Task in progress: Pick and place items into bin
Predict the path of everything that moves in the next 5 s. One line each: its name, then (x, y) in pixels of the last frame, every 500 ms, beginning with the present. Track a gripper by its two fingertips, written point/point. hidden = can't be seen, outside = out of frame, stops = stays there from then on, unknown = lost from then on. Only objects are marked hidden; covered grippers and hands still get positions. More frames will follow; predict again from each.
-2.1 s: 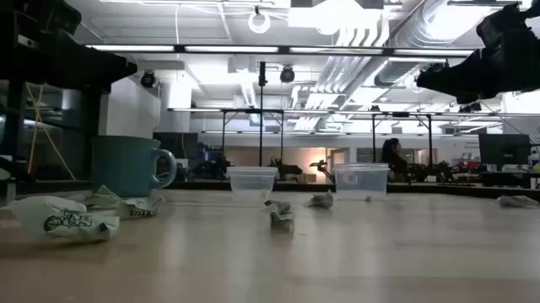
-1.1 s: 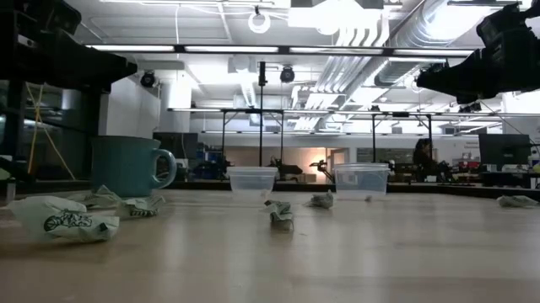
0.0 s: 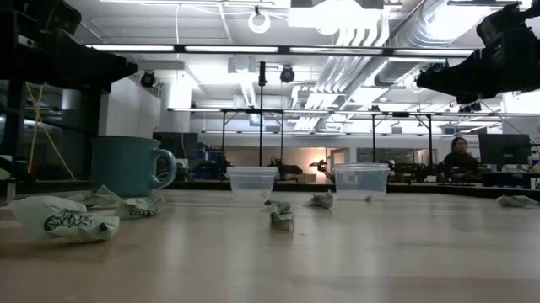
crumpled green paper wad: (516, 202) (516, 202) (516, 202) (516, 202) (516, 202) (516, 202) (516, 202) (516, 202) (517, 202) (519, 201) (490, 190)
robot's right gripper: (418, 83)/(418, 83) (418, 83)/(418, 83) (418, 83)/(418, 83) (420, 60)/(420, 60) (410, 63)/(407, 71) (448, 121)/(442, 125) (510, 164)/(502, 161) (512, 192)/(504, 183) (506, 206)/(499, 198) (509, 206)/(506, 203) (471, 196)/(471, 196)

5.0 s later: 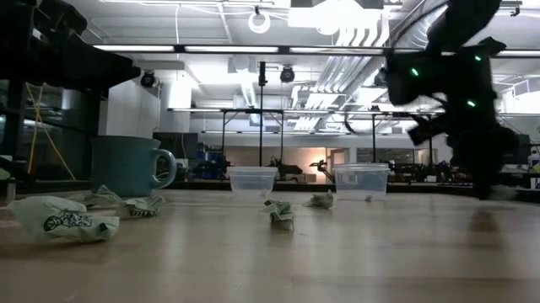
crumpled green paper wad: (499, 193) (374, 153) (363, 172) (361, 191) stops
crumpled green paper wad: (321, 200) (321, 200) (321, 200) (321, 200) (321, 200) (321, 200) (323, 201) (323, 173) (331, 170) (342, 181) (354, 192)
robot's right gripper: (481, 198)/(481, 198) (358, 148)/(358, 148) (345, 144)/(347, 144) (314, 122)/(313, 127) (314, 178)/(308, 179) (321, 204)/(313, 202) (326, 209)/(321, 207) (321, 184)/(321, 183) (347, 138)/(347, 138) (349, 148)/(350, 147) (348, 146)/(352, 146)

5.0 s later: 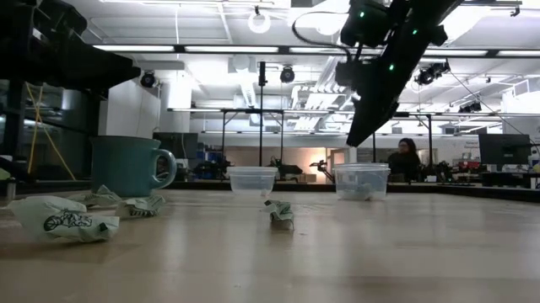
crumpled green paper wad: hidden hidden hidden hidden hidden hidden (453, 158) (393, 144) (354, 149) (355, 175) (355, 191)
robot's right gripper: (349, 145)/(353, 145) (395, 106)/(394, 117) (505, 110)/(490, 121) outside outside outside outside (357, 127)/(357, 127) (344, 139)/(344, 139) (330, 122)/(332, 125) (313, 91)/(300, 97)

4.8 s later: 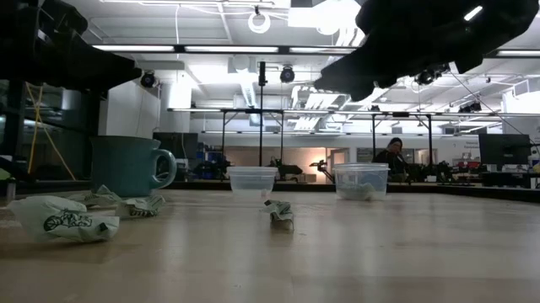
crumpled green paper wad: (279, 212) (279, 212) (281, 214) (280, 202) (304, 149) (327, 154) (348, 176) (361, 189) stops
robot's left gripper: (138, 74)/(131, 65) (138, 74)/(131, 64) (138, 74)/(131, 65) (138, 74)/(131, 64) (138, 74)/(131, 64) (138, 74)/(131, 64) (138, 74)/(131, 64) (138, 74)/(131, 64) (138, 74)/(131, 64) (139, 71)/(131, 63) (151, 70)/(128, 47)
robot's right gripper: (321, 75)/(314, 84) (299, 128)/(275, 130) (291, 220)/(263, 208) (285, 219)/(276, 215) (299, 140)/(298, 140) (353, 138)/(353, 137) (358, 154)/(357, 150) (326, 105)/(324, 108) (386, 75)/(385, 76) (398, 88)/(397, 89) (398, 102)/(397, 102)

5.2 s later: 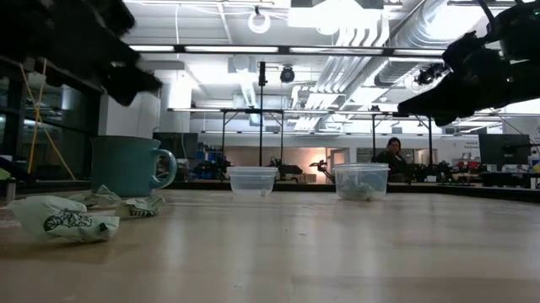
crumpled green paper wad: (97, 199) (97, 199) (79, 199) (20, 200) (20, 200) (20, 200) (21, 201) (162, 165) (229, 148) (252, 160) (251, 188)
robot's left gripper: (160, 86)/(139, 57) (124, 152)/(128, 124) (101, 190)/(116, 182) (86, 199)/(94, 189) (45, 167)/(30, 159) (36, 182)/(10, 185) (37, 204)/(2, 214) (175, 169)/(173, 171) (257, 144)/(258, 145) (251, 141)/(254, 145) (259, 121)/(259, 110)
robot's right gripper: (399, 107)/(398, 107) (404, 124)/(404, 124) (406, 128)/(405, 128) stops

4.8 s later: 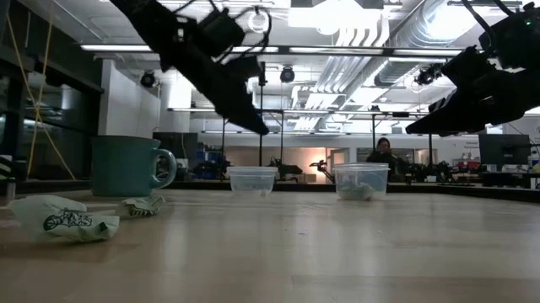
crumpled paper with black print: (140, 207) (140, 207) (142, 207) (144, 207) (146, 207) (193, 167) (249, 145) (255, 171) (252, 186) stops
robot's left gripper: (262, 133)/(265, 131) (212, 135)/(218, 115) (154, 183)/(155, 177) (151, 200)/(153, 198) (152, 199)/(150, 199) (190, 172)/(190, 171) (258, 139)/(259, 139) (245, 144)/(250, 144) (230, 152)/(231, 141) (33, 171)/(21, 160) outside

